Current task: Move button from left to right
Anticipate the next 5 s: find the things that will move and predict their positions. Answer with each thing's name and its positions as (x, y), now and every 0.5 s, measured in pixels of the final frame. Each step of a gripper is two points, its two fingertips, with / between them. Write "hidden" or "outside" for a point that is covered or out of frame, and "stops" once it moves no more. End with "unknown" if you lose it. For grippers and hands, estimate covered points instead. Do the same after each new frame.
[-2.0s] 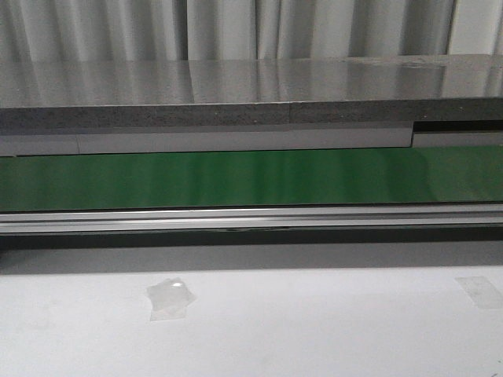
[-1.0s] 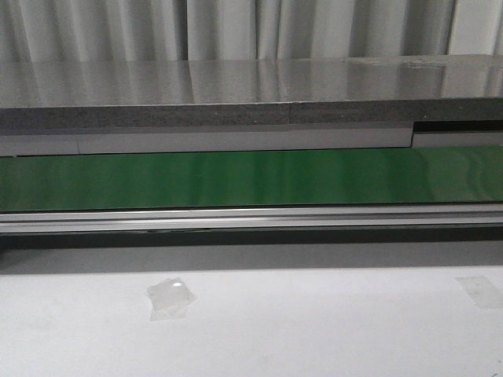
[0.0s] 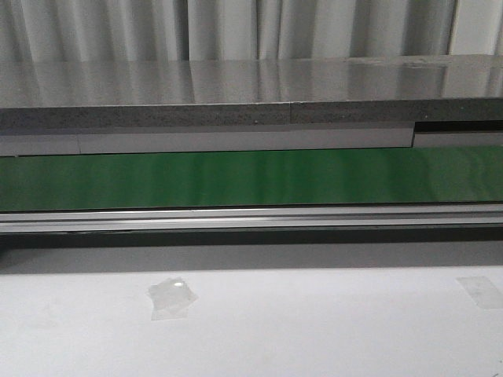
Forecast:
yellow push button switch: hidden hidden hidden hidden hidden hidden (11, 160) (30, 166) (65, 166) (100, 165) (136, 164)
robot's left gripper: outside outside outside outside/(0, 171) outside outside/(6, 171) outside outside outside stops

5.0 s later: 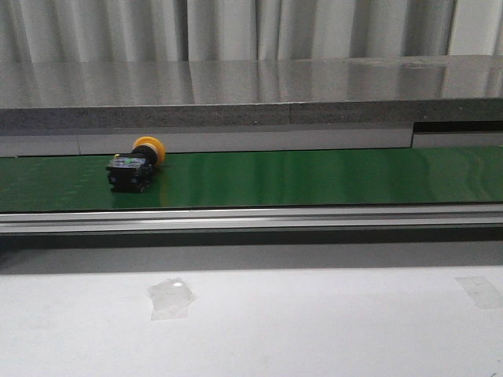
yellow push button switch: (136, 164) (168, 163) (203, 163) (231, 162) (263, 161) (293, 160) (327, 160) (360, 159) (392, 159) (404, 159) (412, 137)
robot's right gripper: outside outside outside outside outside outside (491, 50)/outside (392, 111)/(449, 110) (375, 156)/(428, 153) (387, 169)/(416, 166) (398, 147)/(427, 143)

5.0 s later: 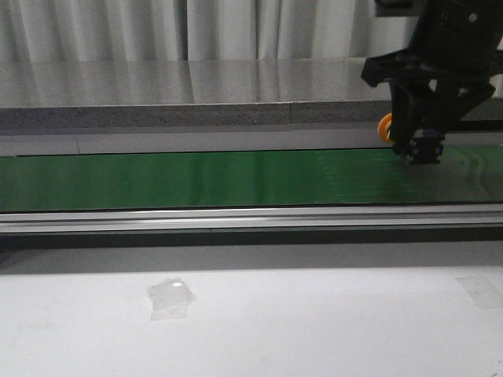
yellow push button switch: (412, 137) (498, 69) hidden hidden hidden hidden hidden hidden hidden hidden hidden
robot's right gripper: (398, 147)/(427, 143) outside outside outside outside outside outside outside outside outside outside

